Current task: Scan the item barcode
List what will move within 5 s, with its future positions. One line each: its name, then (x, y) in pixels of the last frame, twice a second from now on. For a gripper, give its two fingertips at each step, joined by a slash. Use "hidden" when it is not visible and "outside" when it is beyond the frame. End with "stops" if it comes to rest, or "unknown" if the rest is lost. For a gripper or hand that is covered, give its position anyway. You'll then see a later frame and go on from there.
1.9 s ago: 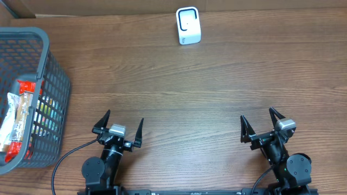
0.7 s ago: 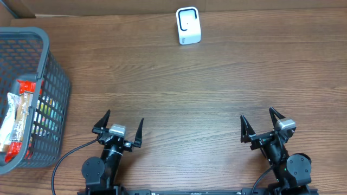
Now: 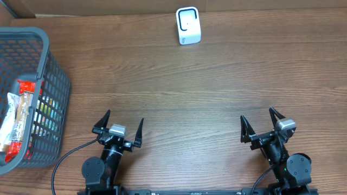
left gripper: (110, 110)/(143, 118) (110, 110)/(143, 118) (110, 110)/(143, 118) (110, 110)/(143, 118) (110, 110)/(143, 118) (110, 110)/(143, 118) (110, 110)/(143, 118) (109, 110)/(143, 118) (105, 106)/(136, 109) (81, 80)/(96, 78) (2, 60)/(15, 76)
right gripper: (242, 115)/(271, 108) (242, 115)/(271, 108) (242, 115)/(271, 108) (242, 115)/(271, 108) (242, 115)/(271, 108) (242, 115)/(271, 108) (242, 115)/(271, 108) (241, 115)/(270, 106) (238, 112)/(269, 98) (234, 102)/(256, 88) (236, 118)/(227, 97)

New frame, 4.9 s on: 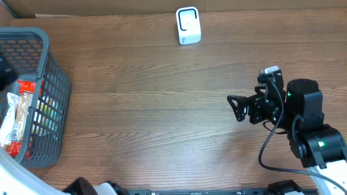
green snack pouch: (43, 115) (43, 115) (43, 115) (43, 115) (36, 107) (25, 93) (13, 79) (52, 61) (121, 50) (159, 65) (164, 66)
left gripper: (2, 56)/(15, 75) (1, 73)/(13, 82) (2, 85)/(23, 91) (13, 82)/(33, 94) (16, 73)/(31, 87) (11, 65)/(22, 78) (5, 57)/(14, 68) (52, 40)/(57, 50) (126, 29)/(129, 40) (163, 46)/(168, 58) (154, 35)/(162, 47)
right gripper: (237, 119)/(228, 97) (232, 115)/(224, 97) (228, 114)/(221, 98) stops

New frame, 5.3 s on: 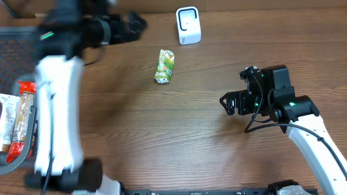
left gripper: (133, 13)/(145, 25) (62, 54)/(74, 63) (4, 87)/(20, 94) (9, 87)/(33, 94) (25, 84)/(36, 94) (26, 84)/(36, 95) (15, 79)/(34, 91) (21, 87)/(35, 98) (30, 96)/(36, 105) (27, 75)/(33, 85) (24, 51)/(28, 63)

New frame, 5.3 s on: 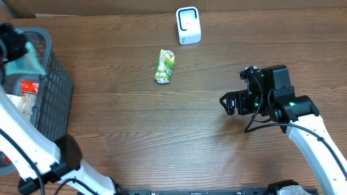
teal wipes packet: (24, 57) (91, 74) (157, 91) (185, 96) (188, 94) stops
long pasta pack with orange ends: (23, 121) (23, 121) (23, 121) (23, 121) (23, 121) (23, 121) (23, 121) (23, 121) (23, 121) (31, 118) (16, 89)
left gripper: (22, 36)/(26, 50) (94, 51)/(97, 65) (166, 66)/(169, 80) (132, 64)/(138, 77) (24, 57)/(37, 72) (8, 89)/(20, 96) (1, 89)/(33, 100) (8, 92)/(33, 105) (9, 94)/(31, 107) (12, 93)/(30, 106) outside

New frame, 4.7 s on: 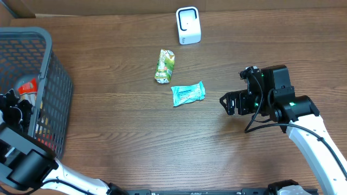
teal wipes packet: (188, 94) (188, 94) (188, 94) (188, 94) (190, 94) (199, 95) stops
long pasta pack with orange ends: (36, 116) (3, 70) (82, 67) (149, 69) (166, 92) (171, 101) stops
left gripper: (14, 92)/(30, 105) outside outside (151, 48)/(155, 64) (167, 63)/(172, 78) (164, 38)/(170, 56) outside (3, 94)/(26, 103) (3, 94)/(26, 105) (3, 94)/(27, 107) (3, 93)/(27, 109)

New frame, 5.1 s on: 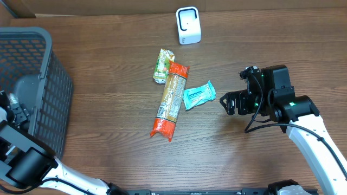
white tube with gold cap: (11, 122) (20, 118) (23, 83) (42, 50) (105, 78) (155, 100) stops
left gripper: (3, 93)/(27, 109) (11, 94)/(28, 109) (16, 69)/(23, 84) (44, 42)/(41, 59) (107, 63)/(109, 80) (154, 78)/(160, 94) (133, 66)/(141, 77) (112, 55)/(123, 59) (104, 44)/(115, 53) (113, 42)/(121, 58) (117, 42)/(124, 61)
right gripper: (228, 114)/(220, 99) (228, 114)/(220, 99) (228, 114)/(220, 99) (228, 114)/(220, 99) (228, 114)/(220, 99) (227, 113)/(220, 99) (226, 110)/(218, 96) (225, 107)/(216, 93) (210, 100)/(203, 84) (202, 101)/(192, 87) (208, 101)/(193, 91)

